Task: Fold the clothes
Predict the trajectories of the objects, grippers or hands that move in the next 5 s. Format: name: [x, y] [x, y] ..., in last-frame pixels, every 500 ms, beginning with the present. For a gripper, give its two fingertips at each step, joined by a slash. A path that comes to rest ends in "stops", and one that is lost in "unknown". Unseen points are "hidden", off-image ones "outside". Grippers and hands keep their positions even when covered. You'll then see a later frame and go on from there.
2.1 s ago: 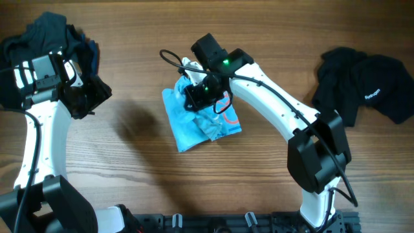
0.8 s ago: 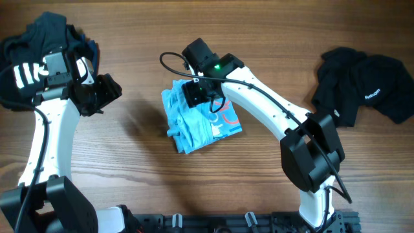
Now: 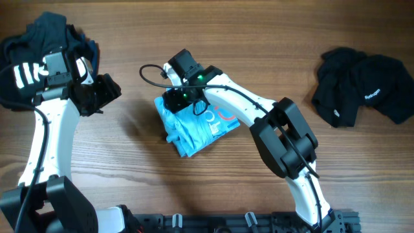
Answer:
light blue printed T-shirt: [197, 116] [197, 116] [197, 116] [197, 116] [197, 116] [198, 113] [198, 101] [187, 84] [136, 46] [72, 29] [40, 28]
robot's left gripper: [101, 100]/[119, 89] [108, 108]/[125, 96] [146, 127]/[158, 114] [163, 125]/[176, 112] [160, 126]/[175, 113] [168, 127]/[183, 116] [178, 110]/[178, 110] [171, 81]/[172, 81] [124, 38]/[125, 37] [55, 21]/[55, 21] [24, 27]/[24, 26]
robot's right gripper: [165, 106]/[181, 97] [182, 70]/[208, 60] [215, 57]/[243, 54] [215, 59]/[243, 56] [215, 59]/[243, 56] [215, 60]/[243, 57] [215, 60]/[243, 58] [222, 58]/[250, 58] [226, 58]/[254, 59] [227, 69]/[255, 70] [228, 74]/[256, 75]

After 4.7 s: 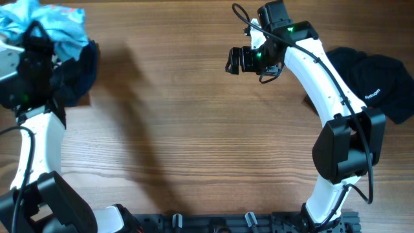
light blue printed T-shirt: [44, 27] [38, 28] [31, 26] [40, 45] [40, 49] [40, 51] [40, 52] [40, 52] stops
robot's left gripper: [33, 26]/[33, 25] [27, 27]/[27, 27] [20, 24]/[21, 24] [29, 58]/[29, 57] [29, 69]/[25, 57] [26, 73]/[21, 58] [20, 39]/[20, 39] [39, 35]/[39, 35] [26, 57]/[26, 57] [37, 69]/[37, 69] [33, 58]/[33, 58]
robot's right gripper: [227, 70]/[255, 71] [229, 74]/[256, 75] [228, 74]/[256, 75] [228, 72]/[256, 73] [227, 70]/[255, 71] [227, 69]/[255, 70] [227, 67]/[254, 69] [227, 67]/[254, 68] [227, 67]/[254, 68] [227, 67]/[254, 68] [233, 59]/[262, 58]

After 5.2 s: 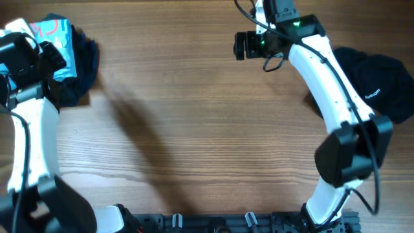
robot's left gripper: [41, 50]/[47, 47] [77, 72]/[107, 57] [81, 76]/[110, 60] [81, 76]/[110, 60] [81, 76]/[110, 61] [81, 76]/[110, 61] [81, 76]/[110, 61] [81, 76]/[110, 61] [81, 76]/[110, 61] [81, 76]/[110, 61] [78, 69]/[111, 56]
robot's right gripper: [236, 48]/[267, 46] [269, 59]/[308, 48] [278, 74]/[319, 63] [278, 70]/[319, 59] [305, 52]/[352, 40] [288, 110]/[325, 100] [290, 118]/[327, 110] [288, 123]/[323, 116] stops

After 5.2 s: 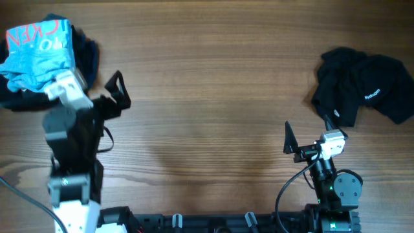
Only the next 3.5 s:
robot's left gripper: [84, 84]/[117, 74] [96, 107]/[128, 104] [97, 115]/[129, 114] [107, 124]/[136, 120] stops

